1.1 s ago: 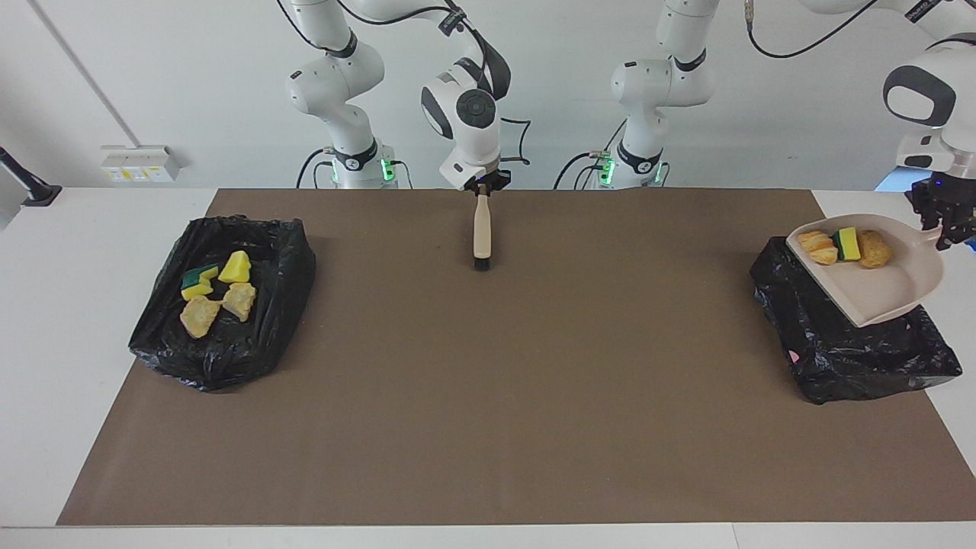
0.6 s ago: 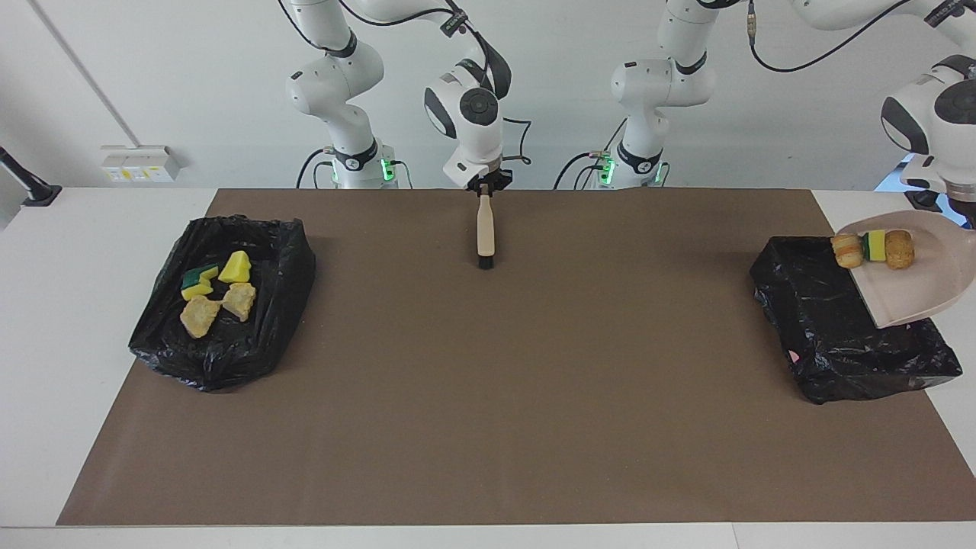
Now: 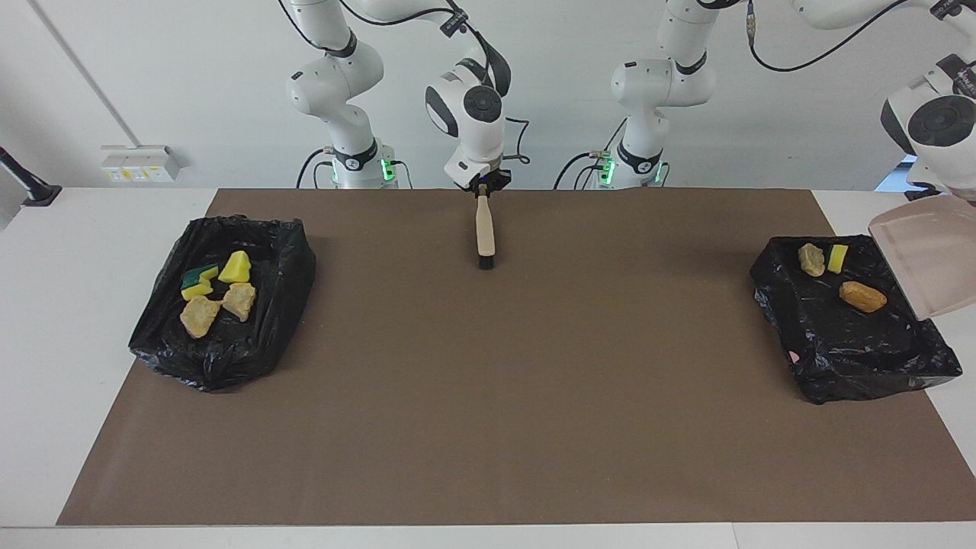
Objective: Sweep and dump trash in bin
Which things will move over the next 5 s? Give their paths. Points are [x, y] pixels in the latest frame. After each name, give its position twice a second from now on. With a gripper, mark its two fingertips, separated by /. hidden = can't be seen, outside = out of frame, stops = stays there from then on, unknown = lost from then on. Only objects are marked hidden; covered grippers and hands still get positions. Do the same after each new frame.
beige dustpan: [933, 255] [912, 259] [798, 303] [683, 337] [582, 349] [508, 352] [491, 351] [483, 349] stops
robot's left gripper: outside outside [845, 259]/[861, 269] [695, 291]/[711, 298] [584, 303]/[599, 306] [500, 309]/[515, 310] [477, 307]/[492, 307] [478, 307]/[492, 307] [470, 304]/[507, 305] [548, 274]/[595, 271] [639, 225]/[690, 223]
robot's right gripper: [478, 196]/[487, 196] [471, 199]/[496, 199] [455, 214]/[494, 214] [414, 235]/[457, 238] [335, 220]/[385, 226] [274, 181]/[328, 190] [220, 154]/[271, 164] [197, 173]/[249, 180] stops

